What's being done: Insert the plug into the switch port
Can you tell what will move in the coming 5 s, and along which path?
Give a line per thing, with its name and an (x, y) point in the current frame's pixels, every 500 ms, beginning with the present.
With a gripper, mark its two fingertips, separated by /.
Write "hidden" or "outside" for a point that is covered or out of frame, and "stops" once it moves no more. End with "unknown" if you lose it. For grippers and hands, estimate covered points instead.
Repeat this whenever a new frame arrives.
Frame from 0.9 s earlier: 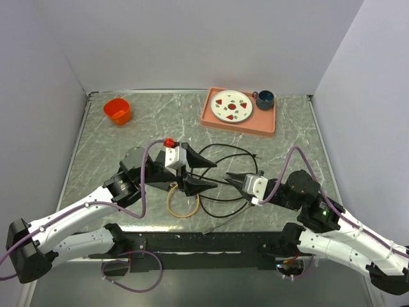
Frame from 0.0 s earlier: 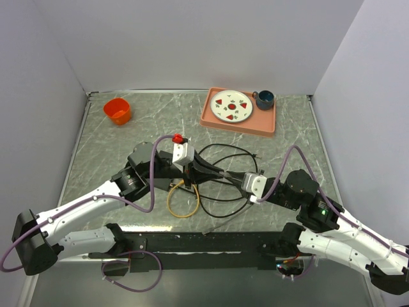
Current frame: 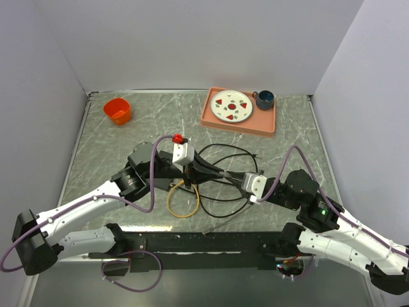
grey network cable with plug: (238, 209) (237, 209) (236, 209) (234, 210) (234, 210) (234, 210) (234, 209) (232, 202) (229, 197) (220, 196) (219, 196)
robot's left gripper: (223, 174)/(223, 174) (219, 175)/(219, 175) (219, 181)/(219, 182) (219, 184)/(219, 184) (218, 182)/(218, 182) (218, 182)/(218, 182) (218, 183)/(218, 183) (183, 135)/(199, 146) (151, 147)/(167, 142) (155, 156)/(169, 151) (158, 155)/(171, 151)
robot's right gripper: (224, 175)/(224, 173) (219, 195)/(222, 171) (220, 188)/(221, 180) (219, 184)/(219, 182) (219, 187)/(220, 178) (219, 187)/(220, 178) (220, 183)/(220, 183) (216, 168)/(216, 168) (191, 163)/(191, 163) (190, 163)/(191, 163) (188, 160)/(188, 160)

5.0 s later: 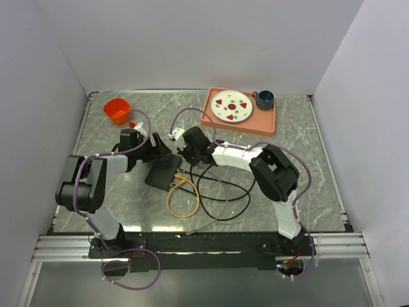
grey network cable with plug: (219, 196) (217, 198) (216, 202) (216, 205) (215, 205) (214, 205) (213, 206) (212, 206) (209, 207) (204, 209) (204, 209)
yellow looped cable: (183, 198) (183, 198) (182, 198) (182, 198) (181, 198) (180, 198) (180, 199) (180, 200) (175, 200) (171, 200) (171, 200)
black coiled cable: (221, 184) (221, 184) (221, 184) (221, 184) (221, 184) (221, 185) (220, 186) (219, 187) (217, 188) stops
robot's left gripper: (158, 155)/(171, 151) (158, 155)/(171, 151) (158, 155)/(170, 151) (161, 155)/(169, 153) (162, 154)/(169, 153) (165, 154)/(171, 153) (166, 154)/(172, 153) (165, 155)/(174, 154) (158, 157)/(173, 154) (148, 131)/(167, 129) (139, 130)/(158, 129)
robot's right gripper: (188, 160)/(188, 160) (187, 164)/(187, 164) (185, 168)/(185, 167) (185, 168)/(185, 168) (185, 168)/(185, 167) (186, 168)/(186, 168) (186, 168)/(187, 167) (185, 169)/(186, 168) (174, 172)/(184, 159) (170, 150)/(183, 133) (201, 152)/(219, 136)

